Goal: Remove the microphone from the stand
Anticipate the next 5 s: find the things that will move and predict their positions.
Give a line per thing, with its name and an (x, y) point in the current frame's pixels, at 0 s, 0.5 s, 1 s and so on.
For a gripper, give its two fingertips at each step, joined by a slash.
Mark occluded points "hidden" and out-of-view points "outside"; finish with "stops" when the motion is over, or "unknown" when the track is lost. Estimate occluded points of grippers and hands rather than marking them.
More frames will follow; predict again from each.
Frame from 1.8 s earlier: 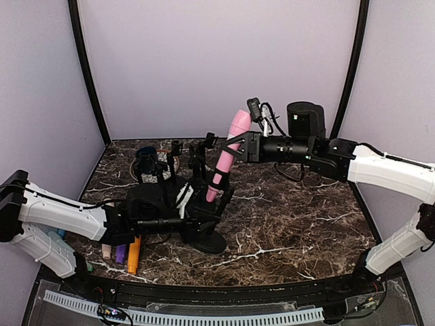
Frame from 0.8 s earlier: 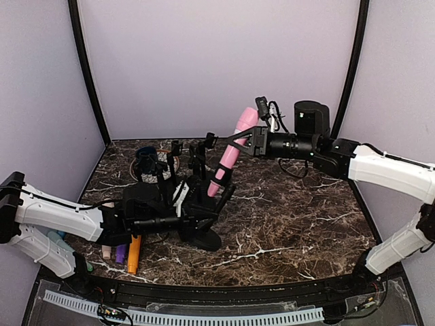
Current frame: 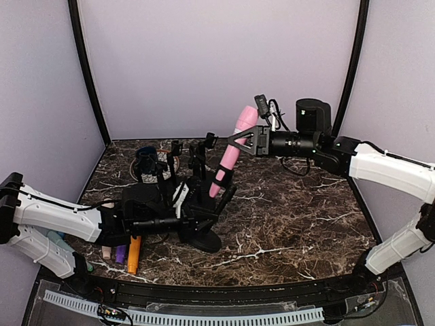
pink microphone: (232, 151) (235, 150) (243, 140) (257, 122) (259, 120) (262, 122) (262, 122) (262, 124) (262, 124) (262, 127) (259, 133)
black microphone stand: (209, 218) (207, 217) (202, 222) (194, 229) (189, 225) (189, 215) (179, 222) (181, 220) (183, 216) (183, 214) (180, 216)
robot's left gripper: (214, 214)/(216, 217) (210, 214)/(213, 217) (210, 214)/(212, 217) (196, 228)/(199, 231) (192, 221)/(195, 224) (193, 212)/(196, 215) (186, 218)/(193, 225) (184, 223)/(189, 227) (188, 218)/(191, 221) (189, 212)/(195, 216) (181, 211)/(197, 223)
robot's right gripper: (231, 139)/(236, 141) (234, 138)/(240, 141) (235, 137)/(241, 141) (255, 111)/(262, 115) (257, 110)/(264, 114) (260, 111)/(267, 116) (260, 112)/(267, 116) (260, 115)/(267, 119) (260, 115)/(267, 119) (260, 115)/(267, 119) (259, 126)/(265, 129)

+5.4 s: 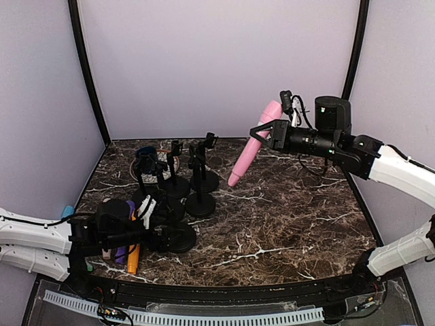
pink microphone: (255, 143) (253, 142) (254, 141) (254, 140) (242, 142) (215, 146) (202, 152) (188, 158) (171, 175) (146, 216) (141, 245)
black microphone stand: (173, 223) (173, 223) (178, 221) (184, 219) stops
robot's left gripper: (169, 217)/(184, 232) (161, 238)/(176, 251) (165, 237)/(181, 249) (168, 231)/(184, 242) (145, 175)/(165, 186) (192, 173)/(205, 184) (202, 167)/(209, 172) (203, 165)/(208, 169) (164, 177)/(169, 179) (134, 226)/(141, 224) (139, 254)/(147, 252)
robot's right gripper: (252, 133)/(258, 135) (249, 133)/(255, 135) (251, 131)/(257, 133) (251, 130)/(257, 133) (239, 133)/(245, 134) (208, 138)/(213, 136) (197, 144)/(202, 141) (195, 143)/(202, 139) (220, 129)/(237, 129) (261, 117)/(279, 124) (269, 121)/(287, 130)

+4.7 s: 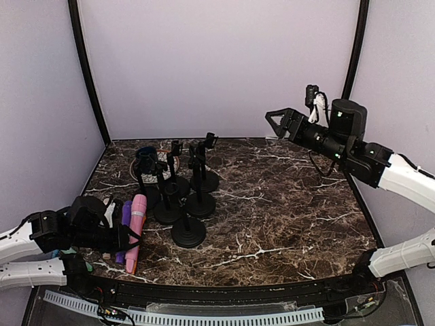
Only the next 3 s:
pink microphone: (135, 232) (143, 245) (147, 247) stops
robot's left gripper: (135, 242)/(142, 240) (143, 254)/(150, 252) (143, 252)/(155, 248) (128, 210)/(146, 204) (100, 175)/(115, 165) (90, 174)/(107, 168) (90, 173)/(108, 170)
robot's right gripper: (267, 115)/(286, 124) (270, 121)/(288, 131) (270, 122)/(288, 132) (272, 126)/(293, 135) (295, 146)/(318, 154) (337, 161)/(359, 170) (343, 165)/(365, 173)

